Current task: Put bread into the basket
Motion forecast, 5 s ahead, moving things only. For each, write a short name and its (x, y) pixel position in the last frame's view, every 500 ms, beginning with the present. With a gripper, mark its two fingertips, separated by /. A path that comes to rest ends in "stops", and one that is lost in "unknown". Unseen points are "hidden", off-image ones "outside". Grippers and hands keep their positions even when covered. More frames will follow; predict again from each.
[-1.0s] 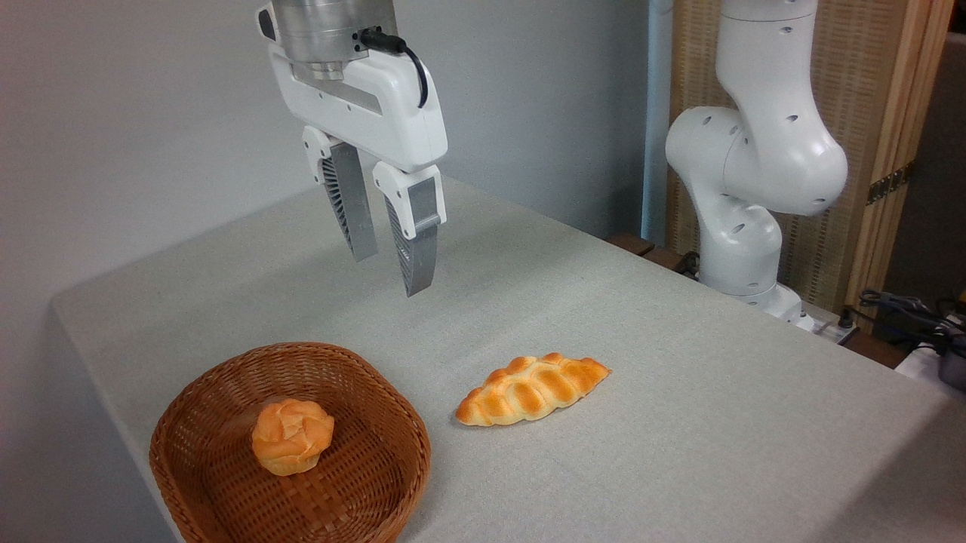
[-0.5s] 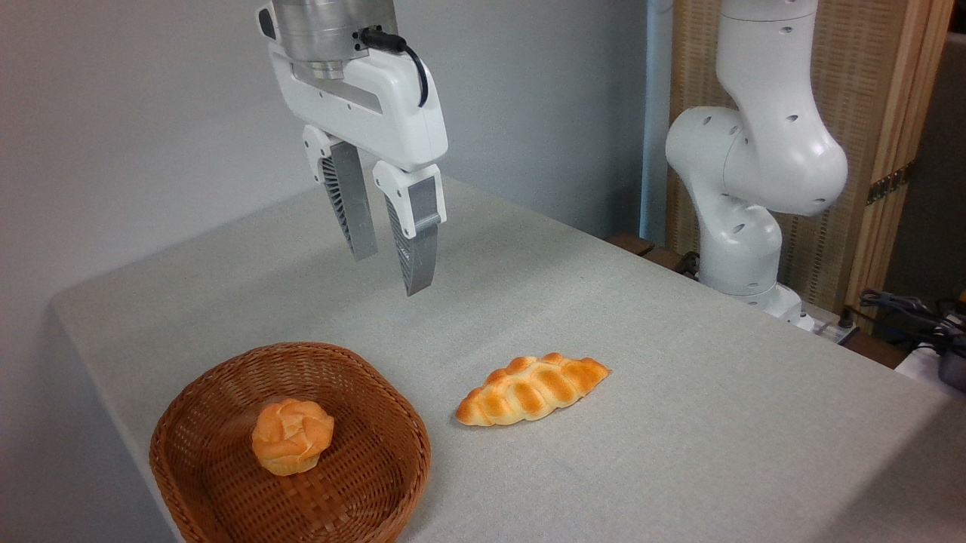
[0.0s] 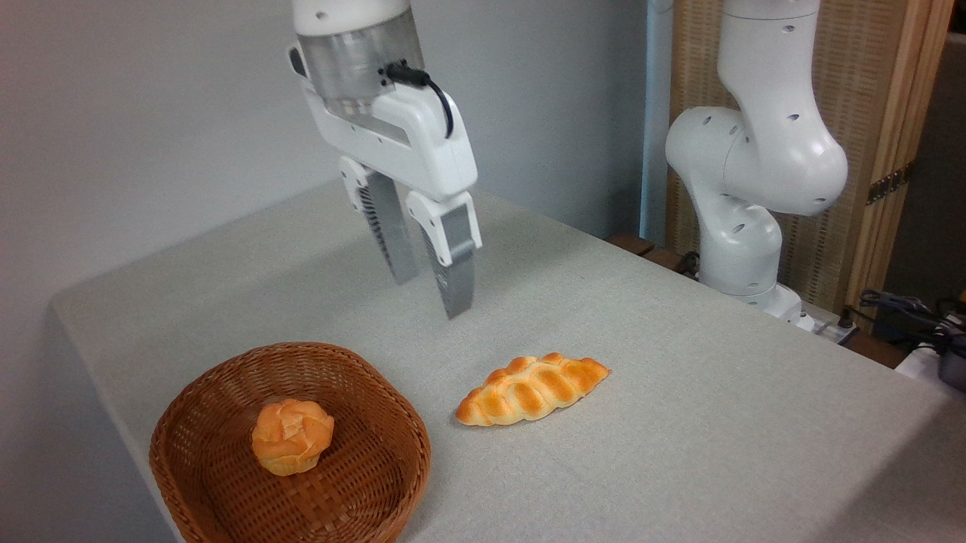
long golden croissant: (531, 389) (531, 389) (531, 389) (531, 388) (531, 382) (531, 385) (539, 354) (399, 374) (310, 401) (296, 438) (296, 450)
white gripper with grey fingers: (459, 314)/(406, 279) (513, 359)/(477, 314) (531, 390)/(497, 343) (540, 409)/(508, 360) (543, 412)/(512, 365) (537, 403)/(518, 374) (542, 367)/(522, 339) (408, 385)/(387, 359) (324, 412)/(301, 383) (314, 451)/(288, 415) (317, 466)/(283, 418)

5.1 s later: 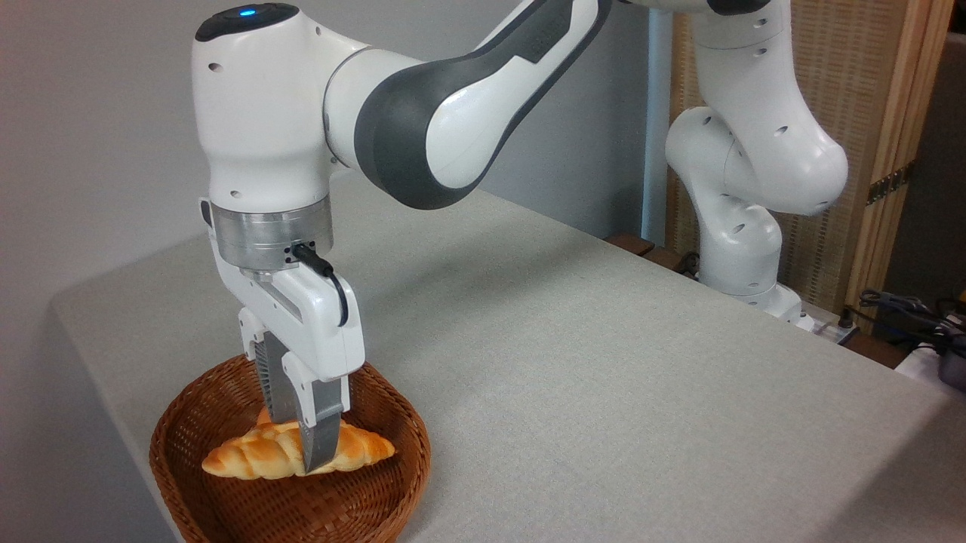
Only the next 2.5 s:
long golden croissant: (297, 451) (306, 502) stops
white gripper with grey fingers: (318, 468)/(282, 418) (326, 474)/(279, 421) (382, 327)/(323, 291) (420, 293)/(362, 261) (426, 295)/(367, 266) (430, 297)/(370, 268)

